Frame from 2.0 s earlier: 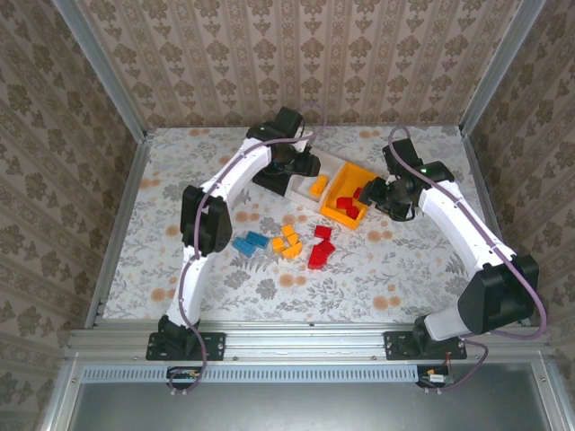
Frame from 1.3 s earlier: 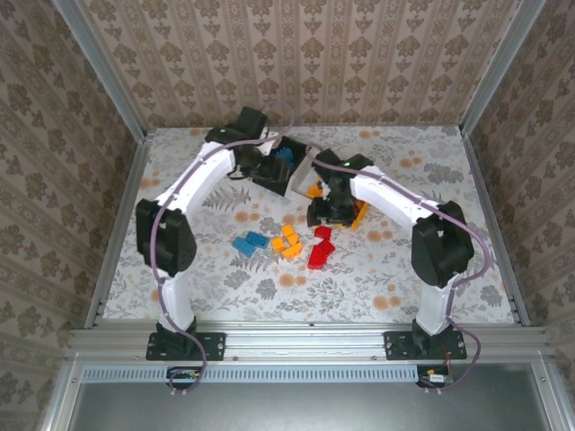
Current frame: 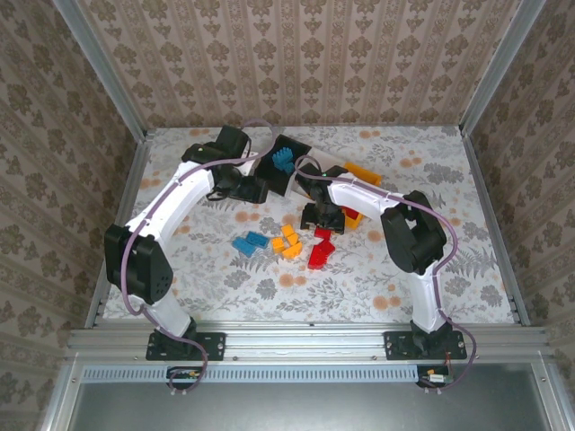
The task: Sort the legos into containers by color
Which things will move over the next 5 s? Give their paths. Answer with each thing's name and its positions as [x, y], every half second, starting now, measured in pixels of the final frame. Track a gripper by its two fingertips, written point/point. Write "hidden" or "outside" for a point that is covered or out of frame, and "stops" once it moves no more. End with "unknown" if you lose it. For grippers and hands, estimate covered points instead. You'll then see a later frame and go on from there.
red lego brick: [323, 232] [323, 232] [324, 228] [339, 210] [360, 192] [360, 197] [359, 198] [359, 198] [359, 198] [359, 198] hidden
blue lego brick: [243, 247] [243, 247] [243, 247] [243, 247] [243, 247] [243, 247] [243, 247] [243, 247] [238, 238] [226, 213] [233, 197]
robot's left gripper: [239, 193]/[260, 198] [237, 195]/[259, 199] [237, 194]/[259, 199] [249, 191]/[270, 197] [248, 198]/[270, 203] [244, 210]/[268, 213] [224, 257]/[241, 240] [235, 255]/[243, 235] [236, 255]/[241, 243] [220, 238]/[222, 229] [241, 148]/[244, 140]
robot's right gripper: [310, 229]/[332, 232] [314, 230]/[333, 233] [317, 230]/[331, 232] [339, 198]/[353, 201] [351, 185]/[367, 189] [346, 185]/[366, 190] [311, 199]/[329, 200] [310, 205]/[327, 206] [312, 208]/[330, 209] [312, 208]/[330, 208] [321, 212]/[339, 213]

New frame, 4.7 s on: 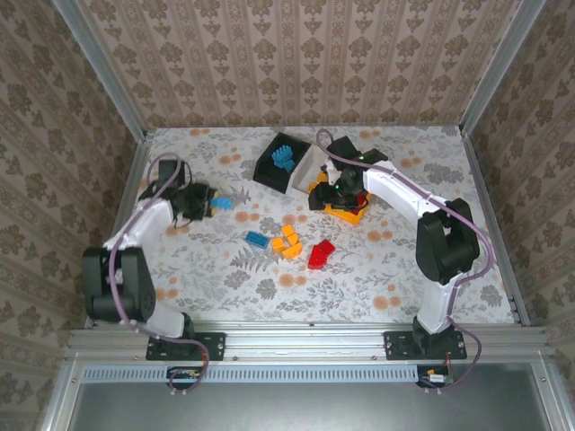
blue lego brick: [221, 203] [242, 194] [262, 184] [279, 177] stops
blue lego brick: [257, 240] [257, 240] [257, 240] [257, 240] [257, 240] [257, 240] [257, 240] [257, 242] [260, 224] [265, 192] [270, 159]
robot's left gripper: [215, 207]/[217, 197] [258, 139]/[261, 131] [270, 150]/[276, 136] [241, 180]/[258, 173] [241, 226]/[262, 230] [244, 239]/[261, 222] [253, 238]/[263, 218] [254, 245]/[263, 226] [254, 250]/[259, 241] [252, 219]/[255, 213] [267, 152]/[270, 147]
robot's right gripper: [314, 209]/[332, 209] [325, 210]/[344, 211] [329, 209]/[350, 210] [323, 211]/[343, 212] [318, 210]/[337, 212] [319, 214]/[338, 217] [321, 216]/[341, 219] [323, 219]/[342, 222] [325, 219]/[345, 221] [329, 216]/[349, 218] [338, 210]/[358, 213]

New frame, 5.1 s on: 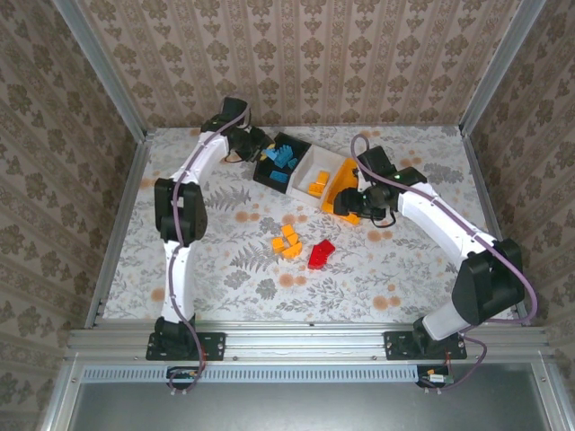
blue lego brick: [271, 153] [277, 160] [283, 167] stops
yellow square lego brick: [278, 244] [278, 244] [278, 244] [278, 244] [278, 244] hidden [276, 243] [290, 208] [304, 173] [313, 157] [315, 171]
robot's left gripper: [268, 153]/[271, 148] [273, 163]/[283, 153] [261, 167]/[277, 161] [268, 234]/[282, 243] [275, 232]/[285, 244] [274, 238]/[284, 249] [272, 239]/[277, 245] [254, 215]/[262, 216] [284, 152]/[291, 147] [309, 156]/[317, 150] [306, 158]/[317, 149]
robot's right gripper: [339, 210]/[360, 213] [341, 212]/[362, 215] [331, 223]/[352, 225] [332, 221]/[352, 224] [334, 220]/[354, 225] [335, 221]/[355, 226] [336, 221]/[356, 226] [335, 219]/[355, 224] [338, 217]/[358, 222] [348, 217]/[368, 223] [349, 218]/[369, 224]

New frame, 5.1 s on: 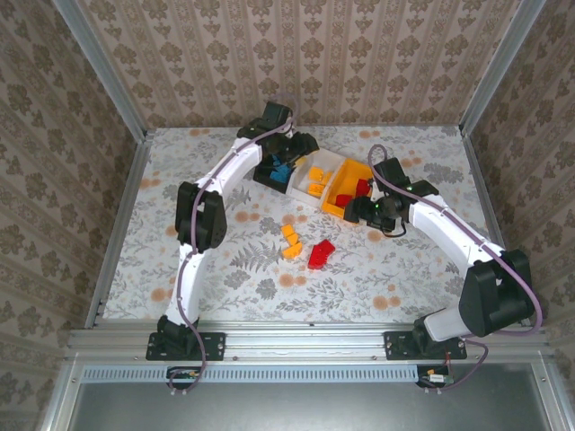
yellow square lego brick: [287, 231] [287, 231] [287, 231] [287, 231] [285, 233] [286, 224] [292, 200] [299, 176] [311, 168] [318, 170] [318, 170]
robot's left gripper: [305, 159]/[316, 151] [274, 197]/[294, 197] [274, 222]/[295, 215] [277, 231]/[293, 222] [277, 235]/[289, 228] [278, 234]/[285, 229] [276, 208]/[283, 202] [294, 165]/[300, 159] [298, 168]/[308, 159] [290, 168]/[305, 157] [230, 193]/[249, 182]
robot's right gripper: [349, 218]/[369, 224] [345, 221]/[364, 228] [342, 219]/[361, 225] [344, 224]/[364, 231] [344, 227]/[364, 233] [345, 229]/[364, 236] [344, 224]/[363, 230] [348, 224]/[368, 230] [351, 222]/[372, 228] [343, 219]/[363, 225] [296, 231]/[316, 228]

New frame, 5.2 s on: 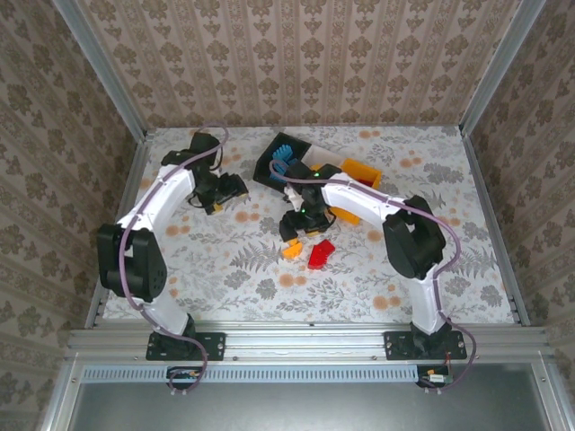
small yellow lego brick: [293, 239] [293, 239] [293, 239] [303, 208] [321, 170] [321, 172] [312, 178] stops
robot's left gripper: [222, 207]/[242, 195] [210, 207]/[229, 194] [205, 209]/[223, 195] [211, 206]/[230, 192] [236, 202]/[258, 197] [263, 215]/[285, 220] [263, 216]/[288, 222] [266, 211]/[293, 219] [274, 222]/[298, 234] [283, 238]/[300, 255] [284, 247]/[295, 259]
robot's right gripper: [289, 239]/[308, 235] [286, 243]/[304, 237] [287, 241]/[298, 238] [287, 207]/[298, 204] [316, 167]/[327, 167] [318, 165]/[331, 165] [316, 167]/[335, 167] [316, 166]/[336, 167] [333, 204]/[354, 206] [341, 220]/[362, 225] [343, 219]/[364, 225]

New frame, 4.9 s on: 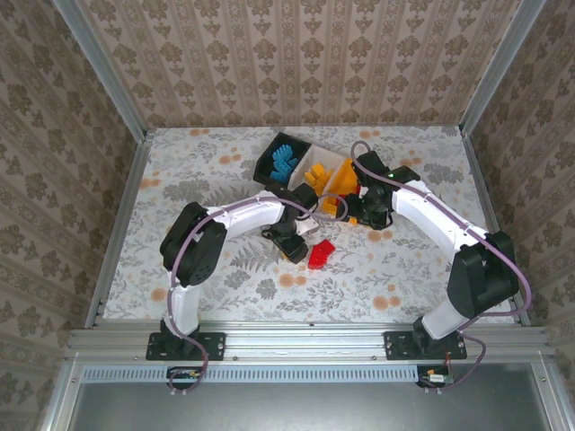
yellow curved lego brick: [292, 251] [290, 251] [293, 211] [297, 171] [305, 168] [308, 172] [310, 175] stops
long red lego brick: [317, 257] [317, 257] [317, 257] [317, 257] [317, 257] [317, 257] [317, 257] [317, 257] [317, 257] [313, 257] [303, 255]
red lego brick: [326, 248] [326, 248] [326, 248] [326, 248] [326, 248] [326, 248] [326, 248] [326, 248] [326, 248] [325, 253] [326, 264]
robot's left gripper: [283, 246]/[295, 259] [288, 253]/[293, 257] [277, 236]/[283, 238] [296, 166]/[301, 163] [306, 167]/[311, 164] [307, 174]/[314, 170] [300, 176]/[315, 171] [284, 171]/[305, 169] [272, 192]/[293, 190] [265, 191]/[286, 189] [265, 194]/[285, 192]
robot's right gripper: [342, 219]/[363, 225] [344, 219]/[366, 224] [354, 210]/[375, 218] [355, 213]/[375, 223] [357, 213]/[377, 223] [358, 216]/[378, 226] [356, 219]/[376, 228] [335, 246]/[355, 250] [321, 253]/[338, 254] [315, 259]/[333, 259] [323, 267]/[340, 266]

